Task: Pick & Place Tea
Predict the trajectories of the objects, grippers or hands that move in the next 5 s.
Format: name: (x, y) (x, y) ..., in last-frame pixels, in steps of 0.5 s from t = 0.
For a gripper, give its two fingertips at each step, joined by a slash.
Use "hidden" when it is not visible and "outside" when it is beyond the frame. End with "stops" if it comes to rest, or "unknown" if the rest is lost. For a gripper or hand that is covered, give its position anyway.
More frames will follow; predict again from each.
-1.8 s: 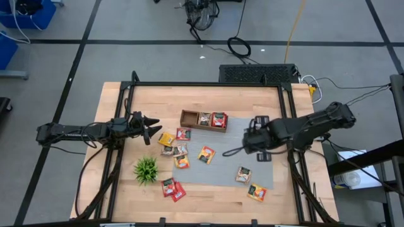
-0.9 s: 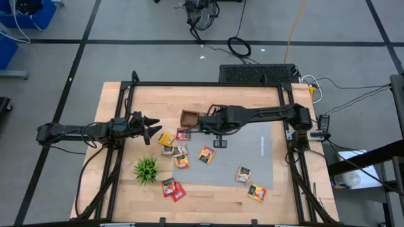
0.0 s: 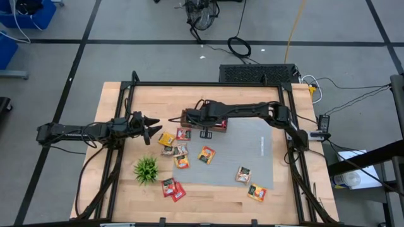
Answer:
robot's right gripper: (206, 118)/(206, 118) (205, 115)/(205, 115) (205, 117)/(206, 115) (206, 120)/(207, 116) (210, 121)/(211, 115) (217, 131)/(219, 119) (227, 145)/(229, 133) (235, 159)/(236, 146) (241, 167)/(243, 154) (240, 173)/(243, 161) (238, 177)/(241, 166)

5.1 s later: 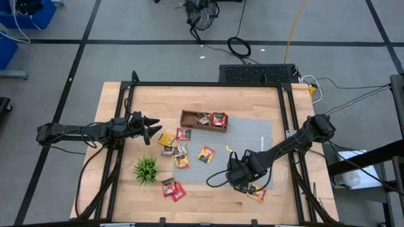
grey tea packet: hidden hidden hidden hidden hidden hidden (236, 147) (226, 138) hidden hidden hidden
robot's right gripper: (238, 179)/(242, 168) (241, 184)/(243, 173) (241, 184)/(243, 177) (244, 181)/(244, 180) (251, 170)/(251, 169) (254, 160)/(254, 160) (239, 151)/(239, 150) (225, 136)/(225, 136) (210, 120)/(210, 120) (205, 111)/(205, 111) (206, 118)/(206, 118)

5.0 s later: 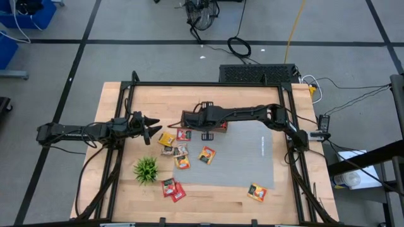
robot's right gripper: (206, 118)/(206, 118) (202, 117)/(202, 116) (206, 119)/(206, 118) (206, 122)/(207, 116) (205, 119)/(206, 112) (216, 123)/(217, 115) (228, 142)/(230, 133) (237, 159)/(238, 149) (256, 183)/(255, 172) (262, 195)/(262, 183) (259, 197)/(259, 187)

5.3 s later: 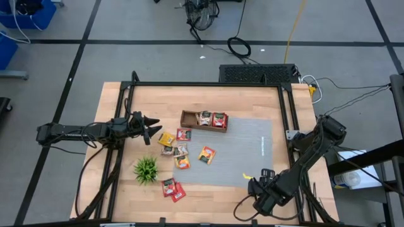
yellow-orange tea packet: hidden hidden hidden hidden hidden hidden hidden (223, 136) (204, 120) (193, 110) (191, 108)
robot's left gripper: (161, 121)/(163, 126) (161, 121)/(163, 126) (161, 120)/(163, 126) (161, 121)/(163, 126) (161, 120)/(163, 126) (161, 121)/(163, 126) (161, 120)/(163, 126) (161, 120)/(163, 126) (161, 118)/(162, 124) (156, 110)/(157, 118) (164, 91)/(166, 97)
robot's right gripper: (259, 200)/(260, 190) (260, 198)/(261, 189) (260, 199)/(261, 194) (261, 195)/(261, 194) (265, 179)/(265, 178) (258, 167)/(258, 165) (252, 157)/(252, 156) (233, 143)/(233, 142) (204, 121)/(204, 119) (195, 112)/(195, 110) (194, 108)/(194, 106)

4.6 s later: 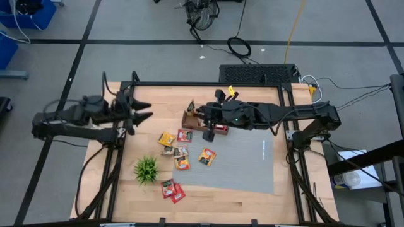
robot's left gripper: (154, 104)/(156, 112) (170, 91)/(173, 97) (188, 102)/(193, 106) (192, 108)/(193, 108) stops
robot's right gripper: (195, 110)/(196, 109) (194, 108)/(195, 106) (195, 109)/(196, 107) (195, 111)/(195, 109) (196, 111)/(197, 107) (225, 104)/(230, 92) (262, 105)/(266, 93) (264, 114)/(268, 105) (260, 122)/(262, 114) (257, 119)/(261, 113) (259, 116)/(264, 110)

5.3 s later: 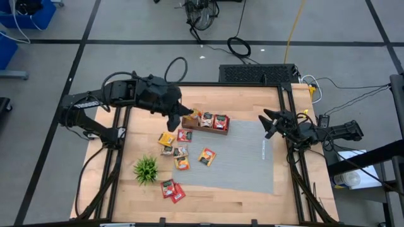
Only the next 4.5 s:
robot's left gripper: (192, 112)/(192, 112) (191, 113)/(191, 113) (190, 109)/(190, 109) (192, 113)/(192, 113) (194, 115)/(194, 115) (195, 114)/(195, 114) (195, 112)/(195, 114) (191, 105)/(193, 111) (186, 101)/(189, 107) (180, 107)/(183, 114)

